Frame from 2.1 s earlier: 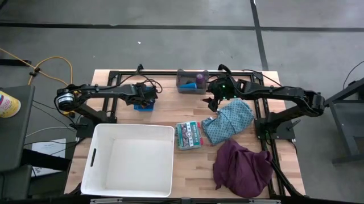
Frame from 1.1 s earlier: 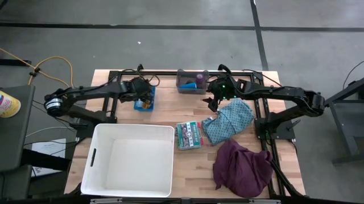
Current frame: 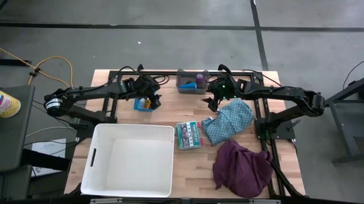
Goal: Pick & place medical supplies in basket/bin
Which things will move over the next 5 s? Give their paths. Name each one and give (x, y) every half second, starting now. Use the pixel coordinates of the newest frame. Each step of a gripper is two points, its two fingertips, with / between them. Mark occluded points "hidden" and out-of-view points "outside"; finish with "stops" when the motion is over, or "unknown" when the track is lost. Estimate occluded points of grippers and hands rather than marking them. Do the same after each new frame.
robot's left gripper: (158, 88)/(161, 93) (158, 88)/(161, 94) (149, 76)/(154, 81) (148, 75)/(153, 80) (151, 79)/(155, 83) stops
robot's right gripper: (202, 99)/(205, 92) (202, 99)/(205, 92) (202, 99)/(205, 92) (202, 99)/(205, 92) (202, 99)/(205, 92) (202, 99)/(205, 92) (202, 99)/(205, 92) (202, 99)/(205, 92) (201, 98)/(204, 90) (208, 107)/(209, 98) (215, 117)/(217, 107)

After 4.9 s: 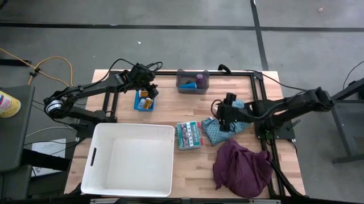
robot's right gripper: (213, 115)/(216, 105) (216, 125)/(218, 116) (216, 143)/(216, 134) (216, 145)/(216, 136) (215, 146)/(214, 136) (215, 147)/(214, 135) (215, 145)/(214, 134) (215, 138)/(214, 129) (217, 133)/(217, 123) (218, 130)/(218, 125) (218, 127)/(218, 127)

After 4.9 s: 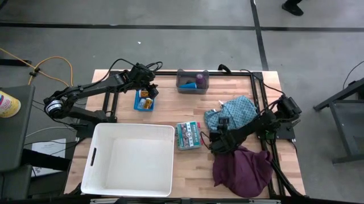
blue patterned hospital gown: (231, 117) (225, 115) (216, 114) (205, 113) (196, 108) (183, 104) (168, 113) (154, 137) (152, 151) (150, 155) (139, 148)
robot's right gripper: (218, 127)/(218, 127) (214, 124)/(214, 124) (209, 114)/(209, 113) (206, 110)/(207, 110) (204, 102)/(204, 102) (194, 94)/(194, 94) (178, 103)/(178, 103) (163, 123)/(163, 123) (153, 133)/(153, 133) (141, 139)/(141, 139) (137, 128)/(137, 128)

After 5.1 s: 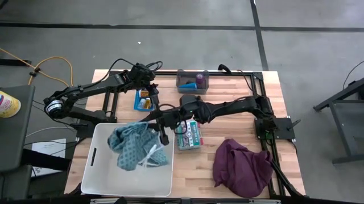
blue patterned hospital gown: (137, 146) (146, 147) (148, 151) (146, 163) stops
robot's right gripper: (137, 126)/(137, 126) (145, 134)/(145, 134) (148, 140)/(148, 139) (152, 156)/(149, 148) (148, 135)/(147, 126) (170, 123)/(170, 115) (199, 124)/(202, 116) (215, 135)/(219, 128) (220, 142)/(226, 134) (228, 163)/(235, 152) (235, 180)/(244, 170)

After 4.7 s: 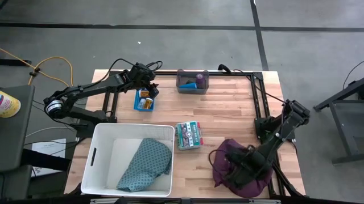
purple scrub garment: (242, 169) (242, 169) (242, 169) (242, 169) (242, 168) (241, 167) (236, 161) (211, 144) (197, 143) (171, 140) (156, 143)
robot's right gripper: (232, 170)/(240, 160) (237, 184)/(245, 174) (236, 187)/(243, 177) (233, 187)/(240, 177) (234, 186)/(240, 178) (236, 182)/(237, 180) (231, 174)/(232, 172) (221, 158)/(222, 156) (210, 156)/(211, 154) (183, 150)/(184, 148) (160, 159)/(160, 156)

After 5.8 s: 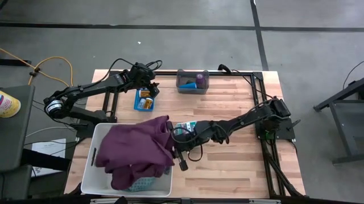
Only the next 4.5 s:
purple scrub garment: (137, 151) (147, 154) (147, 156) (145, 159) (141, 162) stops
robot's right gripper: (155, 156)/(154, 153) (160, 158)/(159, 156) (162, 162)/(161, 157) (161, 161)/(159, 150) (161, 161)/(159, 150) (178, 138)/(177, 126) (189, 136)/(189, 125) (197, 132)/(200, 122) (207, 124)/(209, 115) (215, 115)/(217, 106)

